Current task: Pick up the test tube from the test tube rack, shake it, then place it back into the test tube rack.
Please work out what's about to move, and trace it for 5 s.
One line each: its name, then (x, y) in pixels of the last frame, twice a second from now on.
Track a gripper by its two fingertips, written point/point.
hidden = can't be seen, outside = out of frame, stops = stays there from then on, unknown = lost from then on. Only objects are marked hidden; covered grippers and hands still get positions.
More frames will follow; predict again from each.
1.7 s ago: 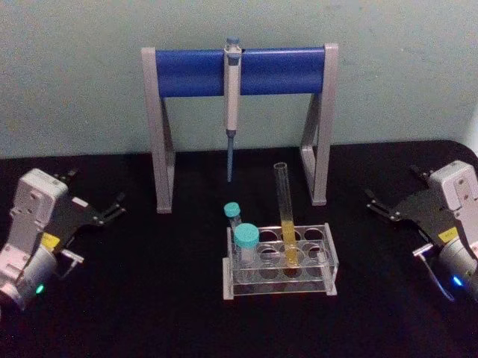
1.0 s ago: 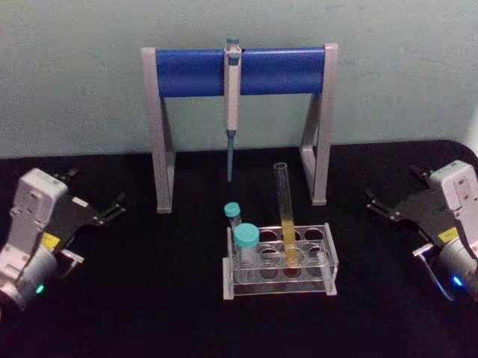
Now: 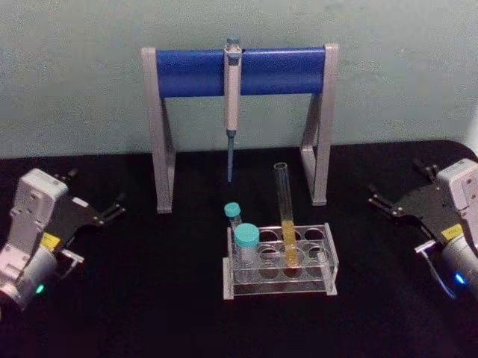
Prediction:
robot's right gripper: (372, 185)/(416, 162) (350, 171)/(393, 145) (312, 189)/(348, 158) (286, 196)/(317, 165) (268, 198)/(298, 168) (264, 195)/(296, 167) (265, 192)/(299, 165) (264, 192)/(298, 166) (264, 192)/(298, 166) (267, 189)/(294, 168) (276, 183)/(287, 174)

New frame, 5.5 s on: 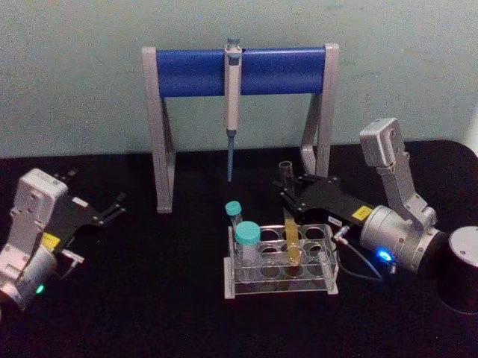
glass test tube with yellow liquid: (290, 214) (291, 211) (292, 202) (295, 183) (316, 155) (319, 151) (303, 163) (326, 166) (310, 165) (305, 169) (313, 162)
robot's right gripper: (278, 182)/(286, 175) (278, 182)/(286, 175) (280, 172)/(288, 166) (287, 149)/(296, 142) (312, 121)/(322, 115) (315, 118)/(325, 112) (300, 128)/(309, 121) (315, 134)/(324, 126) (308, 121)/(317, 115) (294, 140)/(302, 133) (305, 130)/(315, 121)

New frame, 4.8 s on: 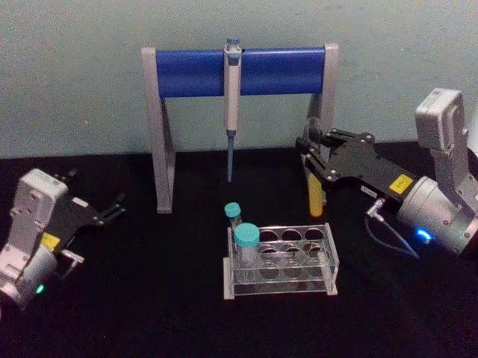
glass test tube with yellow liquid: (314, 168) (311, 153) (314, 166) (321, 166) (313, 157) (305, 165) (309, 172) (300, 183) (297, 190) (297, 195) (294, 201)
robot's right gripper: (302, 138)/(311, 130) (306, 119)/(316, 113) (296, 136)/(304, 129) (309, 137)/(318, 128) (305, 120)/(314, 113) (304, 131)/(312, 125) (304, 138)/(312, 130) (292, 153)/(300, 145) (290, 159)/(297, 151) (288, 164)/(296, 156) (286, 171)/(293, 163)

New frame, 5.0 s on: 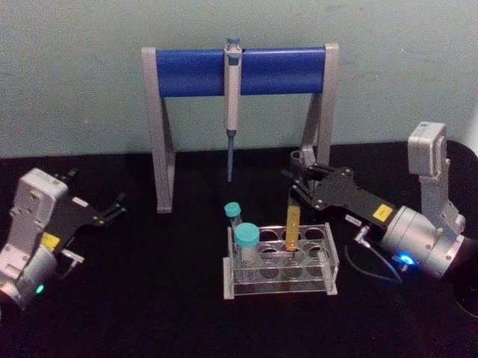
glass test tube with yellow liquid: (294, 201) (292, 207) (291, 210) (290, 215) (290, 217) (291, 218) (290, 218) (287, 217) stops
robot's right gripper: (286, 171)/(293, 163) (283, 176)/(291, 169) (281, 180)/(289, 173) (280, 186)/(287, 178) (280, 188)/(287, 181) (280, 190)/(288, 183) (281, 190)/(288, 182) (281, 190)/(288, 182) (274, 195)/(292, 177) (269, 201)/(298, 172) (274, 190)/(305, 160)

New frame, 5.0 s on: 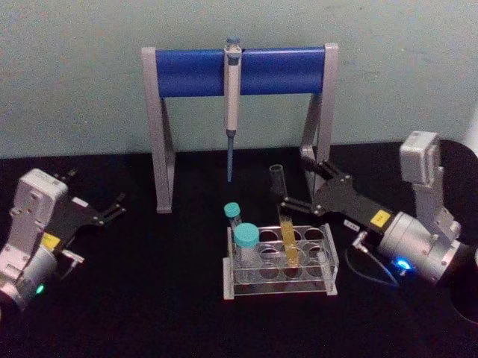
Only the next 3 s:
robot's right gripper: (274, 190)/(305, 160) (344, 129)/(390, 109) (362, 177)/(408, 163) (361, 186)/(406, 171) stops

